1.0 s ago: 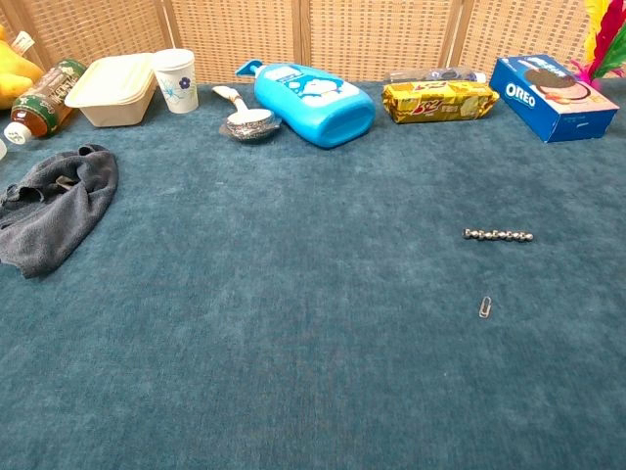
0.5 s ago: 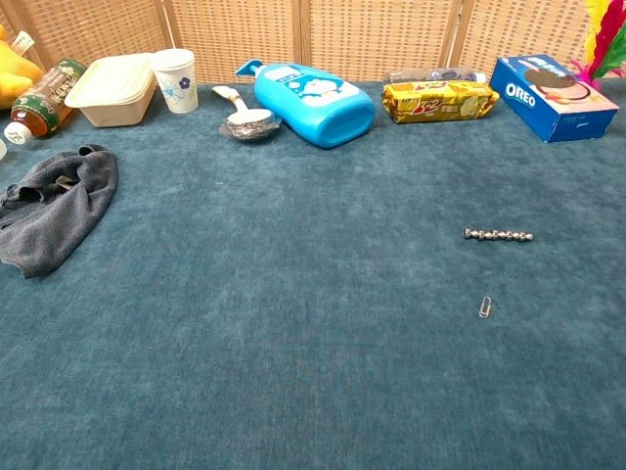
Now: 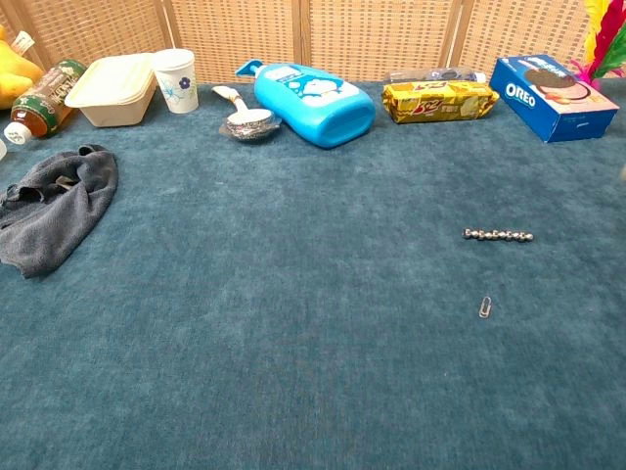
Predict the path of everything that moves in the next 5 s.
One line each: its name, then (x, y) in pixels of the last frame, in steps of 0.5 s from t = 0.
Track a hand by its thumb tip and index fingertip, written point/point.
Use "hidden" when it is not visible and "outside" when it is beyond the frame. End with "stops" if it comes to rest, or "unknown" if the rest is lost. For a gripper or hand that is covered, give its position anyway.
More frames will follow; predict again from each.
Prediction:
right robot hand: (624, 213)/(624, 176) (568, 227)/(557, 196) (550, 233)/(538, 202) (545, 242)/(539, 216) (542, 245)/(537, 221) (542, 247)/(538, 224) (541, 244)/(538, 224) (539, 246)/(531, 225) (528, 238)/(524, 223) (522, 243)/(519, 229) (518, 243)/(516, 230)

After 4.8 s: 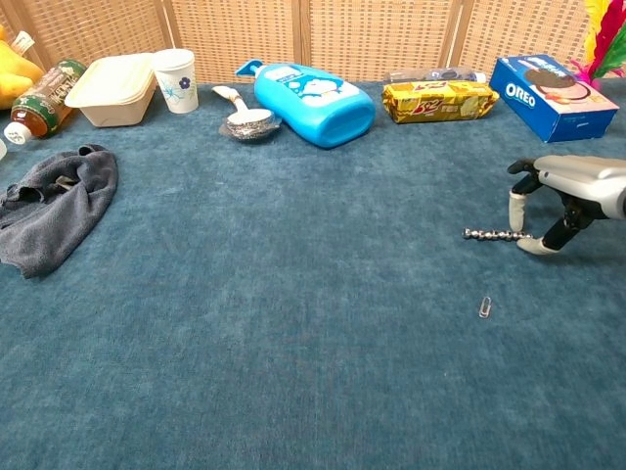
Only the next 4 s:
silver magnetic bead rod: (498, 235) (497, 234) (500, 231) (521, 215) (541, 213) (562, 227) (590, 235) (613, 248) (593, 262)
right robot hand: (519, 243)/(516, 229) (516, 244)/(515, 231) (518, 241)/(519, 228) (543, 221)/(542, 205) (567, 216)/(562, 197) (590, 228)/(582, 209) (616, 235)/(611, 217) (624, 248)/(624, 230) (614, 260)/(609, 244)

